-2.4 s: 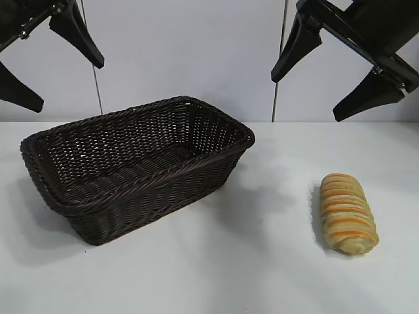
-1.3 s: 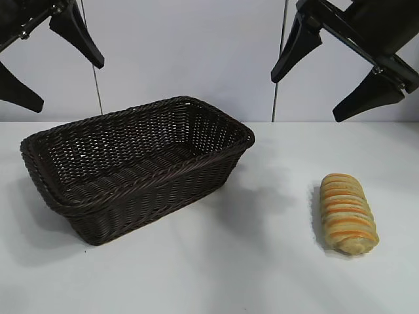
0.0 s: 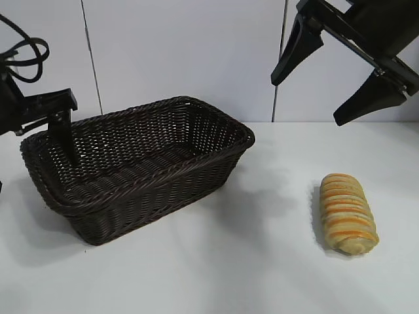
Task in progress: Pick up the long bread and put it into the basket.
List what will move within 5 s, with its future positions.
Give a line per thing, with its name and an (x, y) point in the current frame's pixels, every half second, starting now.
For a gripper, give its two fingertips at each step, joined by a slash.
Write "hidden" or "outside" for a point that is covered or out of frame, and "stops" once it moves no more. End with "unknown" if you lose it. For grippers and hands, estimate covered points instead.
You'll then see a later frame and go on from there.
dark wicker basket: (136, 168) (136, 168) (148, 171) (139, 151) (157, 151) (179, 170) (179, 179) (179, 183) stops
left gripper: (0, 190)/(75, 166) (24, 209)/(84, 182) (44, 196)/(71, 189) (40, 157)/(56, 154) (62, 154)/(77, 150) (88, 173)/(102, 169) (85, 179)/(106, 173) (59, 152)/(119, 135) outside outside outside

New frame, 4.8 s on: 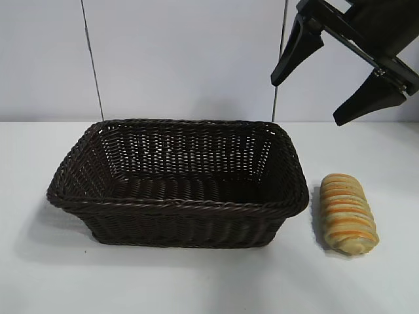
long striped bread: (348, 214) (348, 214) (348, 214) (348, 214) (348, 214) (348, 214) (348, 214) (348, 214) (351, 214) (355, 157) (325, 90)
right gripper: (274, 84)/(337, 124) (274, 86)/(338, 125) (274, 88)/(338, 126) (274, 87)/(337, 125) (277, 90)/(341, 125) (308, 110)/(374, 129) (347, 155)/(416, 155) (342, 194)/(397, 195) (345, 210)/(364, 212) (350, 151)/(368, 153) (319, 84)/(339, 85)

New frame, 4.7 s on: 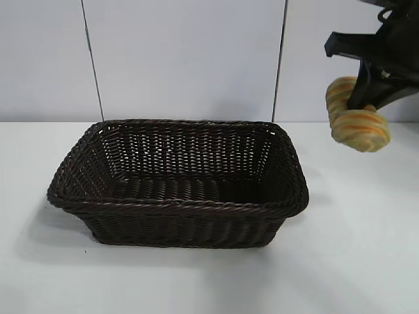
long striped bread: (356, 114) (301, 75) (262, 112) (223, 148) (184, 185) stops
right gripper: (351, 109)/(370, 111) (295, 68)/(315, 68) (259, 109)/(276, 107) (223, 150)/(237, 145) (187, 192)/(198, 183) (229, 135)/(259, 129) (272, 78)/(320, 76) (306, 33)/(369, 33) outside outside outside

